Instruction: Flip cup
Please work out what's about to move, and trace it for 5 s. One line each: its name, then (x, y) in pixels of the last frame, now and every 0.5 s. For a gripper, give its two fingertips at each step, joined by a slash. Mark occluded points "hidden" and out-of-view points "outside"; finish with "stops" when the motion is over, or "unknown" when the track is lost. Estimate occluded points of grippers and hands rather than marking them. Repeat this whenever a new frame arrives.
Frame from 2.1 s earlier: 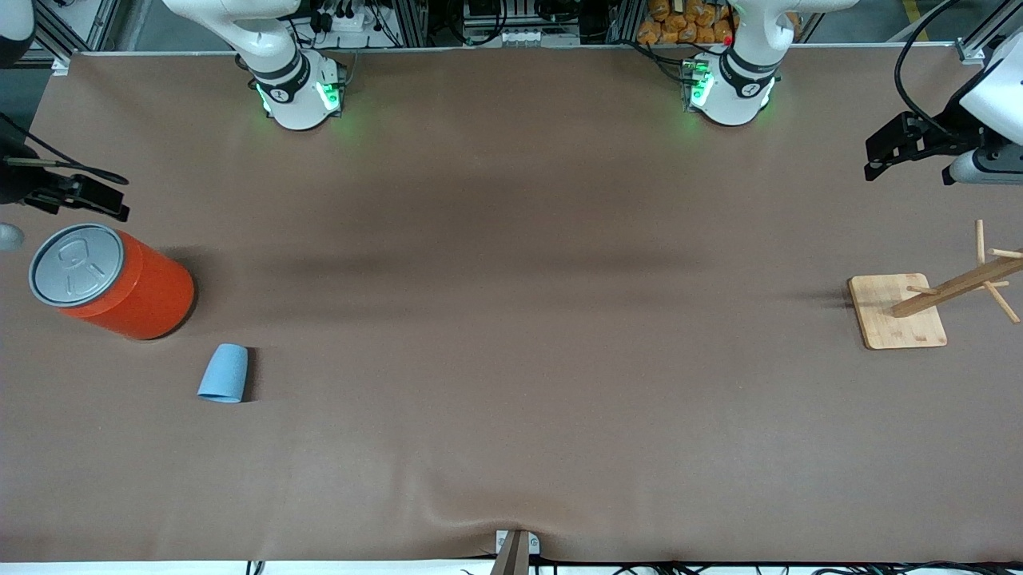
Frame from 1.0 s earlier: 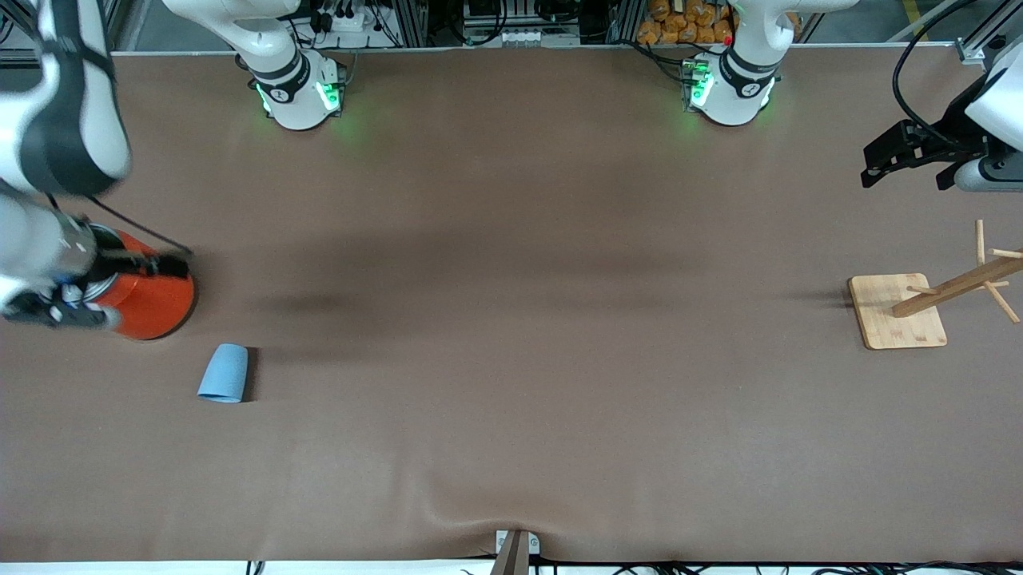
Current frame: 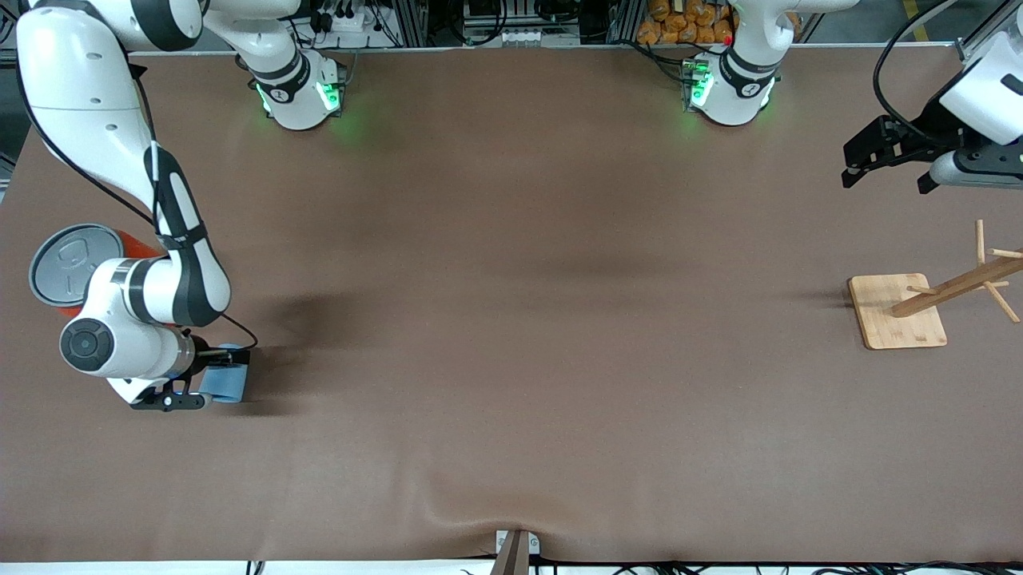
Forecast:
light blue cup: (225, 374) (223, 374) (226, 374) (229, 374) (229, 374) (264, 380) (301, 387) (417, 356) (490, 340) (492, 356) (501, 375)
robot's left gripper: (847, 183)/(916, 188) (840, 187)/(909, 192) (840, 193)/(908, 198) (842, 195)/(910, 199) (839, 202)/(907, 207) (831, 205)/(898, 210) (823, 205)/(888, 211) (811, 218)/(875, 225) (798, 221)/(861, 228) (780, 224)/(841, 233) (710, 237)/(760, 248)
robot's right gripper: (199, 359)/(243, 359) (198, 371)/(241, 369) (207, 372)/(250, 370) (207, 373)/(249, 371) (207, 373)/(249, 371) (214, 377)/(249, 374) (254, 387)/(289, 374) (428, 368)/(450, 338) (485, 359)/(490, 327) (488, 370)/(491, 334) (467, 365)/(472, 324)

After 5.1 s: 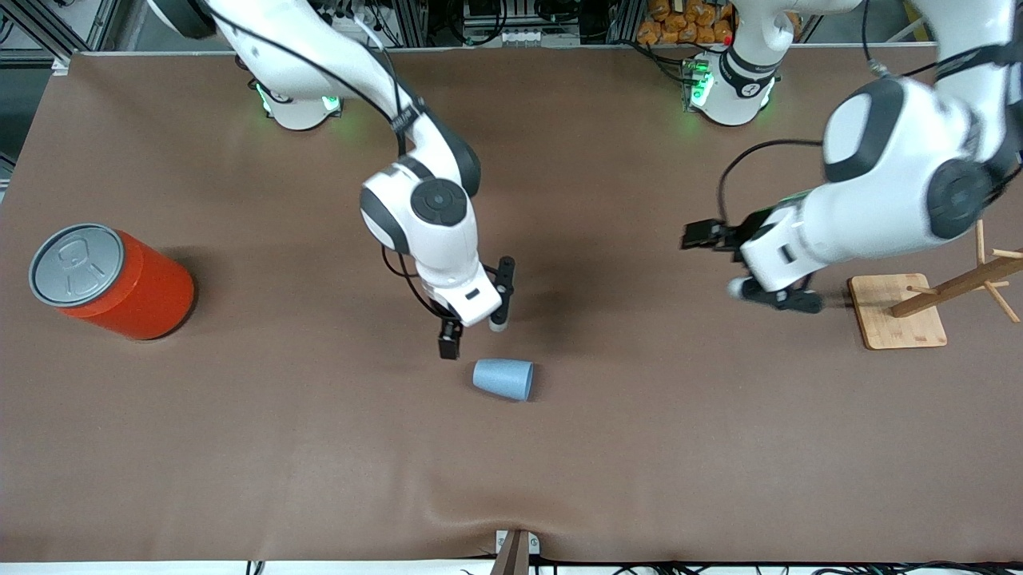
light blue cup: (504, 380) (500, 390) (500, 397) (499, 402) (498, 401) (497, 401) (497, 401) (497, 401) (505, 410) (524, 425) (584, 423)
robot's left gripper: (681, 245)/(729, 255) (599, 274)/(636, 276) (566, 339)/(597, 341) (548, 396)/(578, 398) (524, 414)/(554, 417) (508, 406)/(534, 409) (508, 407)/(533, 411) (497, 406)/(519, 410) (498, 408)/(507, 410) (514, 426)/(517, 427) (569, 418)/(572, 419)
robot's right gripper: (452, 353)/(461, 310) (301, 359)/(339, 317) (143, 365)/(203, 344) (127, 310)/(189, 309) (137, 276)/(197, 280) (83, 252)/(153, 245) (59, 216)/(132, 217) (74, 213)/(140, 218) (72, 219)/(141, 219) (66, 219)/(134, 220) (61, 220)/(129, 221)

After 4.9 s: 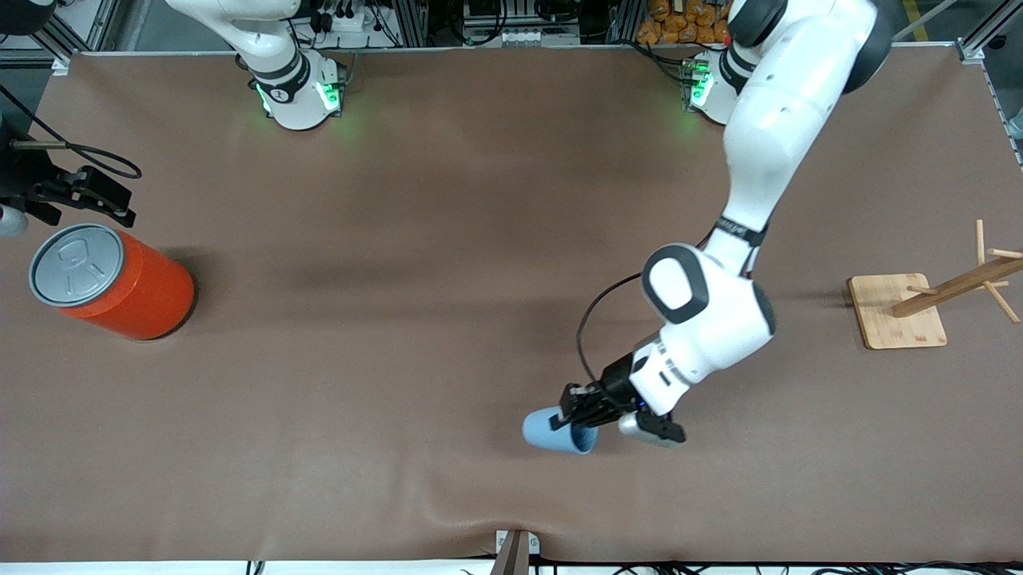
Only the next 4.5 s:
light blue cup: (559, 431) (674, 392) (789, 352) (785, 342) (782, 339) (783, 332) stops
robot's left gripper: (550, 428)/(553, 428) (663, 366)/(667, 367) (777, 346)/(780, 347) (771, 338)/(774, 339) (766, 337)/(771, 338) (757, 310)/(792, 317) (818, 293)/(872, 304) (888, 245)/(953, 256) (902, 187)/(972, 186) (892, 183)/(962, 176)
robot's right gripper: (62, 220)/(130, 221) (60, 226)/(128, 227) (61, 232)/(129, 231) (66, 216)/(129, 217) (56, 187)/(120, 189) (43, 169)/(108, 174) (61, 164)/(127, 162) (47, 163)/(112, 161) (47, 160)/(112, 162) (75, 164)/(145, 166)

